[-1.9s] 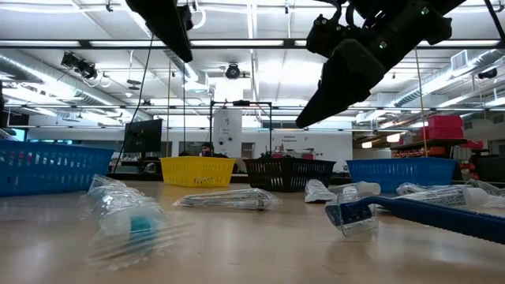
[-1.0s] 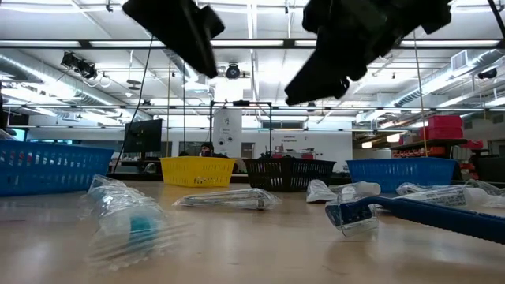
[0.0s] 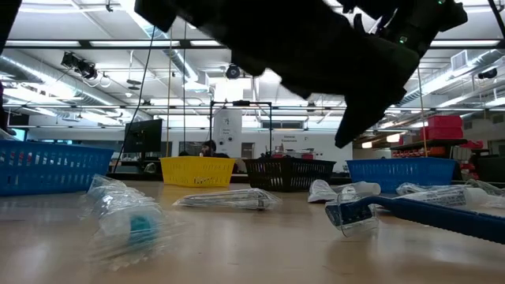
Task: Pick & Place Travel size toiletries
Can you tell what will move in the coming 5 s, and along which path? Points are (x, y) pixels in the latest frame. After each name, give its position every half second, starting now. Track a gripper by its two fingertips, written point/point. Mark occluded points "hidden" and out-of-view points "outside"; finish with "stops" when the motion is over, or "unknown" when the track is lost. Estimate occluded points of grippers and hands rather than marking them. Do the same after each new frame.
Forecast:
blue razor: (426, 219) (426, 219) (311, 213) (251, 181) (230, 132) (208, 82) (203, 89) (202, 109) (201, 129) hidden hidden
robot's left gripper: (395, 83)/(393, 68) (474, 206)/(495, 214) (435, 244)/(441, 254) (336, 212)/(328, 223) (305, 223)/(298, 230) (263, 117)/(261, 117) (228, 40)/(227, 39) (226, 112)/(228, 112) (221, 124)/(221, 125) (216, 155)/(215, 157) (212, 154)/(210, 159)
robot's right gripper: (338, 140)/(338, 144) (361, 151)/(362, 156) (363, 151)/(365, 156) (364, 149)/(365, 154) (363, 149)/(364, 153) (363, 149)/(364, 153) (363, 149)/(364, 153) (363, 149)/(364, 153) (341, 137)/(343, 142) (310, 121)/(311, 123) (307, 123)/(311, 125)

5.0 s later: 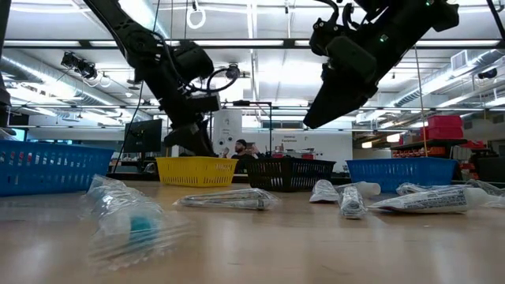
white toothpaste tube: (353, 190) (353, 190) (353, 190) (353, 190) (350, 190) (327, 162) (297, 134) (285, 143) hidden hidden hidden
white toothpaste tube: (324, 192) (324, 192) (324, 192) (324, 192) (319, 192) (302, 192) (294, 192) stops
robot's left gripper: (212, 154)/(210, 159) (236, 93)/(235, 92) (226, 89)/(222, 85) (225, 101)/(222, 96) (243, 123)/(240, 121) (241, 124)/(238, 123) (242, 124)/(240, 120) (242, 123)/(240, 120) (242, 123)/(240, 120) (222, 112)/(212, 102) (221, 182)/(198, 179)
robot's right gripper: (307, 123)/(311, 125) (314, 128)/(316, 131) (331, 151)/(330, 152) (351, 169)/(355, 169) (365, 198)/(366, 196) (356, 182)/(356, 183) (304, 118)/(305, 117) (305, 148)/(305, 147) (300, 147)/(300, 144) (283, 123)/(283, 126) (281, 116)/(283, 122)

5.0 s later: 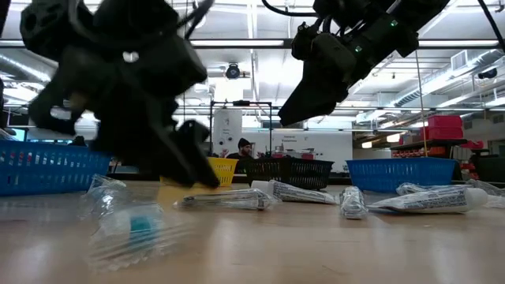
wrapped nail clipper: (227, 200) (222, 194) (221, 167) (226, 106) (231, 46) (237, 36) (243, 58) (263, 83) (337, 114) (383, 143) hidden
robot's left gripper: (221, 182)/(198, 179) (228, 224)/(216, 229) (196, 141)/(193, 142) (199, 38)/(197, 37) (214, 20)/(213, 18) (237, 26)/(237, 24) (234, 37)/(234, 35) (224, 57)/(224, 54) (201, 100)/(200, 97) (197, 108)/(196, 103) (200, 99)/(196, 91)
robot's right gripper: (281, 116)/(283, 122) (285, 113)/(286, 120) (285, 108)/(284, 116) (254, 60)/(256, 70) (242, 7)/(243, 21) (242, 16)/(243, 24) (243, 29)/(244, 32) (270, 91)/(271, 92) (338, 104)/(340, 104) (384, 133)/(387, 132) (395, 157)/(402, 154)

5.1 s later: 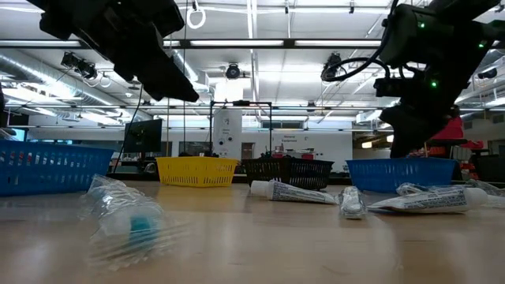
wrapped teal and white toothbrush: (126, 217) (126, 217) (146, 210) (166, 202) (196, 186) (178, 73) (147, 9) (86, 84) (31, 127) (12, 136) (9, 139)
robot's left gripper: (198, 98)/(192, 89) (149, 75)/(125, 56) (131, 164)/(88, 156) (130, 221)/(88, 228) (151, 191)/(146, 192) (158, 72)/(155, 73) (129, 12)/(127, 12) (75, 57)/(75, 56) outside outside (82, 117)/(79, 111)
robot's right gripper: (394, 157)/(402, 153) (351, 133)/(365, 130) (335, 122)/(347, 121) (329, 118)/(340, 116) (324, 120)/(334, 119) (324, 120)/(332, 120) (322, 120)/(331, 121) (322, 120)/(331, 121) (323, 120)/(330, 121) (323, 121)/(329, 121) (319, 117)/(327, 119)

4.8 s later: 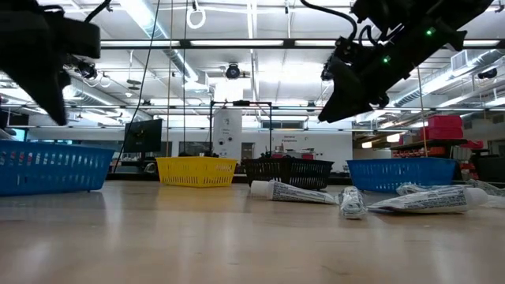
white toothpaste tube: (294, 192) (294, 192) (294, 192) (294, 192) (294, 192) (294, 192) (294, 191) (298, 185) (295, 142) (285, 136) hidden
robot's left gripper: (59, 125)/(56, 122) (148, 69)/(145, 55) (194, 74)/(190, 63) (239, 118)/(237, 112) (257, 170)/(256, 171) (262, 193)/(261, 196) (265, 190)/(264, 192) (266, 187)/(266, 189) (272, 133)/(273, 134) (261, 134)/(263, 135) (260, 141)/(263, 140)
robot's right gripper: (321, 119)/(328, 120) (313, 114)/(322, 118) (313, 114)/(319, 118) (314, 114)/(319, 118) (314, 115)/(318, 117) (314, 115)/(318, 117) (314, 115)/(318, 117) (315, 116)/(317, 119) (316, 122)/(319, 127) (314, 121)/(321, 124) (315, 121)/(322, 124)

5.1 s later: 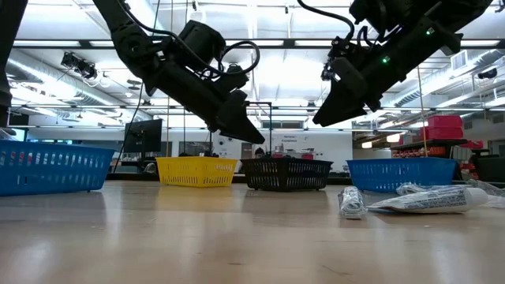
wrapped nail clipper: (352, 203) (352, 203) (352, 203) (352, 203) (352, 203) (348, 203) (351, 170) (358, 130) (391, 142) hidden hidden
robot's left gripper: (260, 141)/(264, 141) (262, 141)/(265, 140) (268, 138)/(270, 136) stops
robot's right gripper: (315, 121)/(322, 124) (315, 122)/(320, 127) (326, 116)/(324, 125) (318, 94)/(305, 107) (339, 111)/(311, 117) (359, 208)/(331, 203) (343, 211)/(333, 209) (346, 131)/(343, 130) (396, 154)/(398, 152) (390, 163)/(395, 157) (364, 118)/(366, 124)

